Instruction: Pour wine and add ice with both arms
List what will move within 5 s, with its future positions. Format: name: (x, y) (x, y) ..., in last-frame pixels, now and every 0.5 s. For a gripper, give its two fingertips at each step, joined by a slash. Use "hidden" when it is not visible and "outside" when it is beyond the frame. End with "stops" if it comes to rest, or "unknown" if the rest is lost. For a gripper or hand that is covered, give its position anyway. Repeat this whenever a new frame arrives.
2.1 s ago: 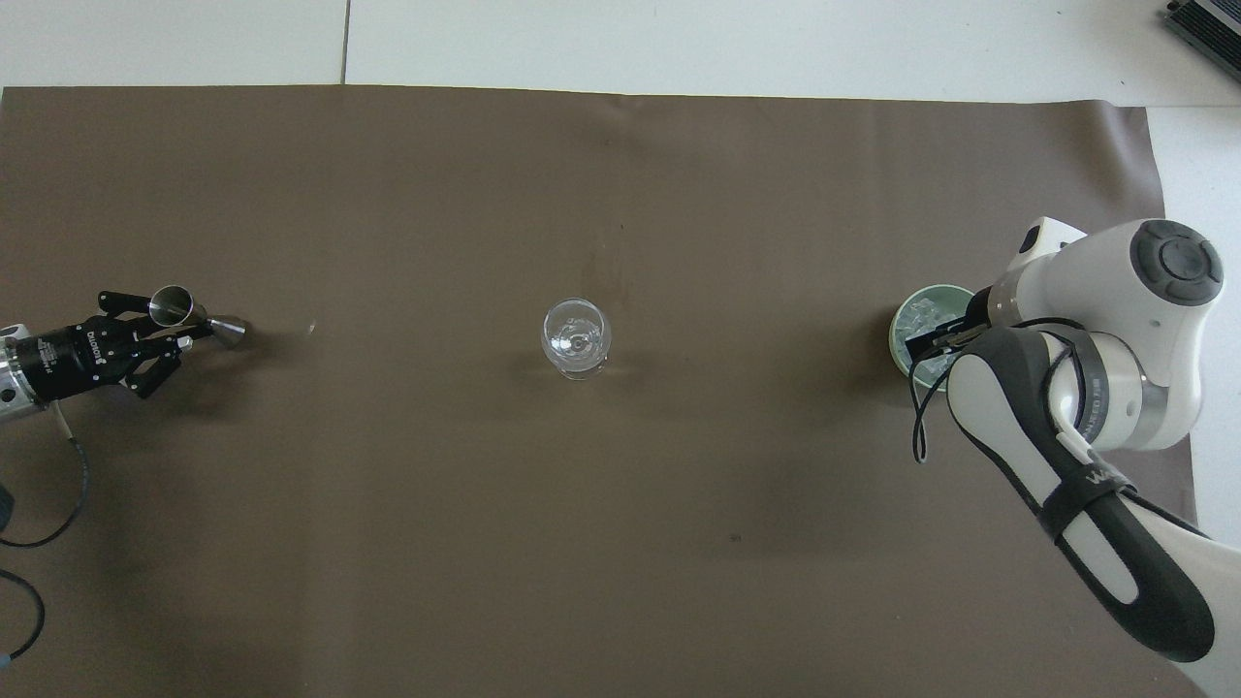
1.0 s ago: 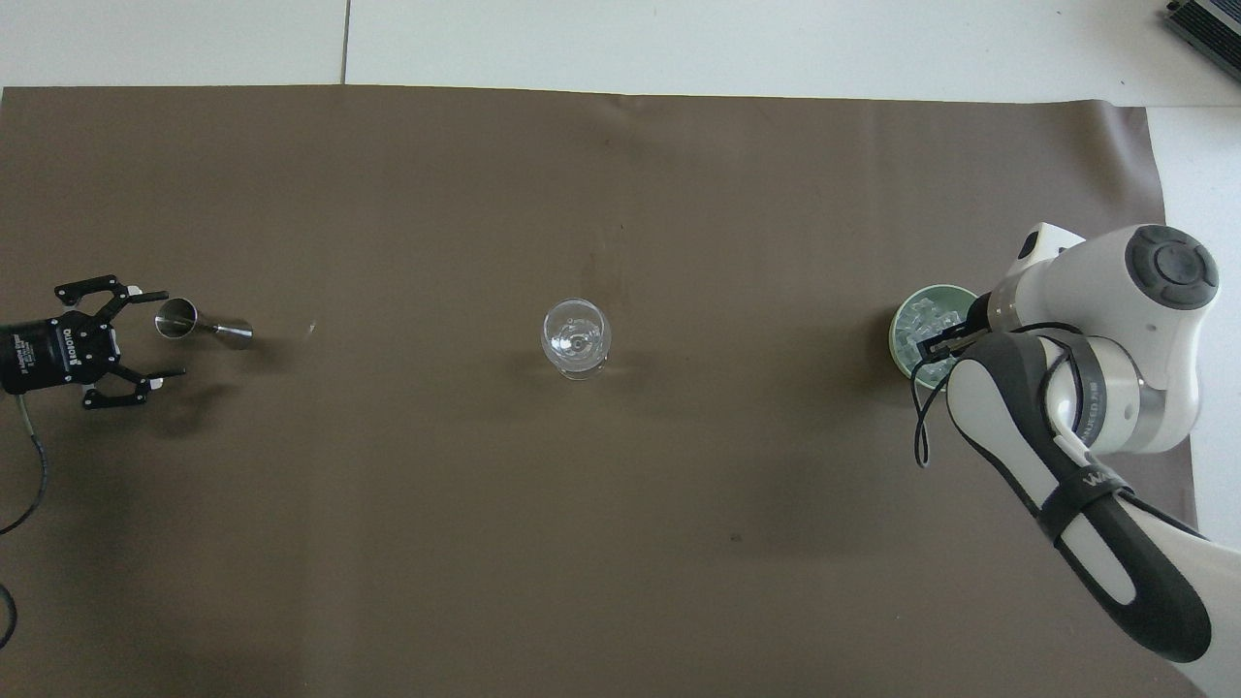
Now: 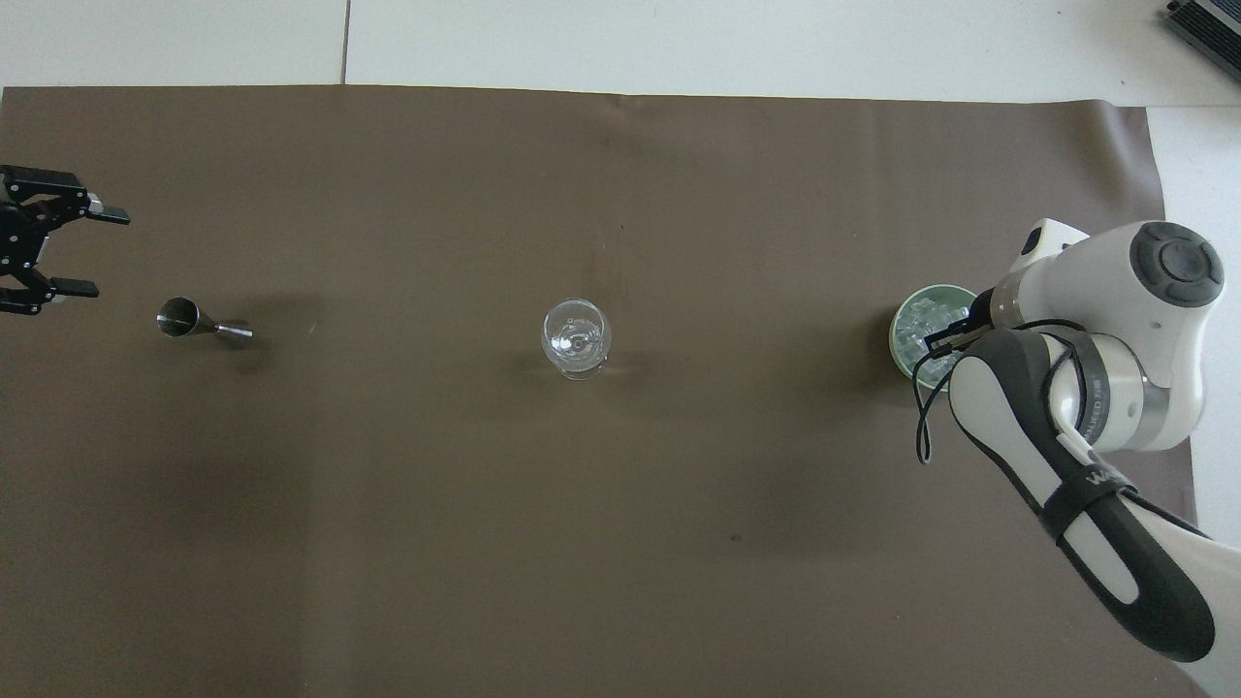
robot's left gripper: (123, 218)/(93, 284) (157, 204)/(87, 246) (167, 210)/(71, 227) (90, 298)/outside (52, 310)/outside (69, 328)/outside (34, 335)/outside outside outside stops
robot's right gripper: (950, 335)/(933, 341) (953, 327)/(936, 333) (974, 294)/(954, 298) (876, 261)/(853, 260) (701, 289)/(678, 284) (621, 306)/(598, 298) (598, 306)/(576, 299) (587, 306)/(564, 301) (582, 309)/(559, 303) stops

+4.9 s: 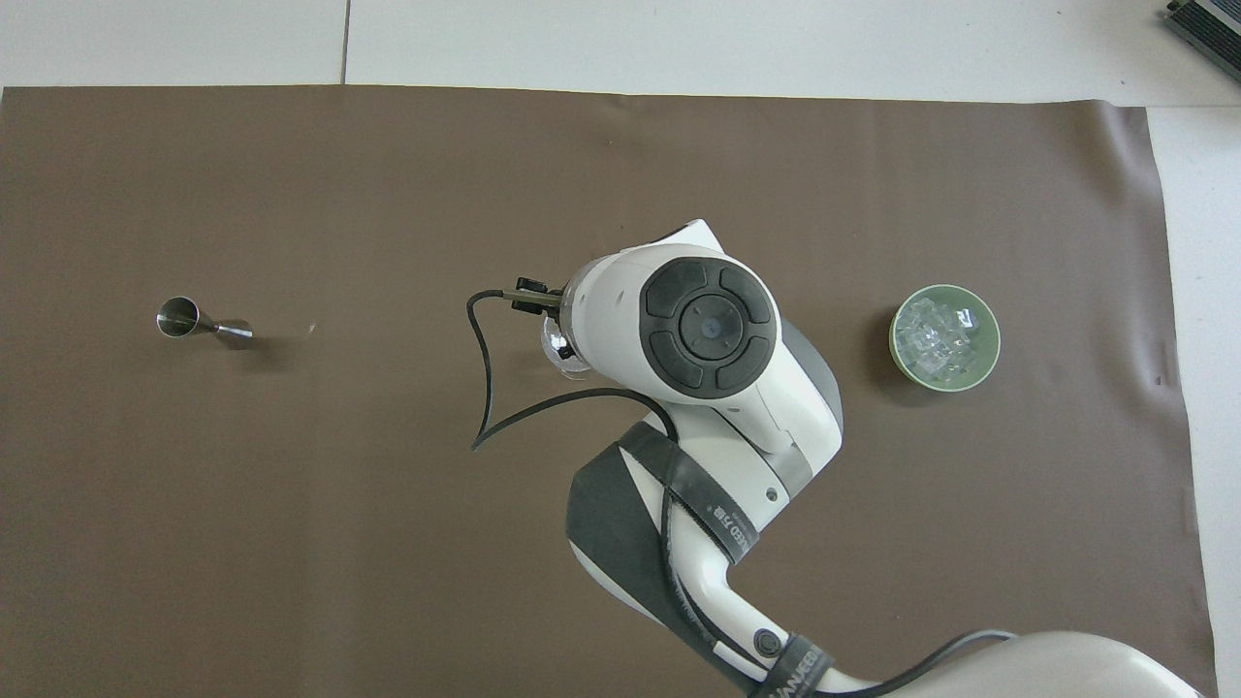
robot's left gripper: outside outside outside outside outside outside outside outside outside outside (50, 342)/outside
robot's right gripper: (586, 311)/(553, 303) (596, 313)/(545, 300) (633, 294)/(548, 274) (700, 249)/(613, 226) (797, 234)/(705, 218) (879, 243)/(782, 228) (988, 252)/(883, 244) (1079, 278)/(969, 273) (1150, 287)/(1037, 286) (1211, 321)/(1100, 312) (1238, 336)/(1127, 323)

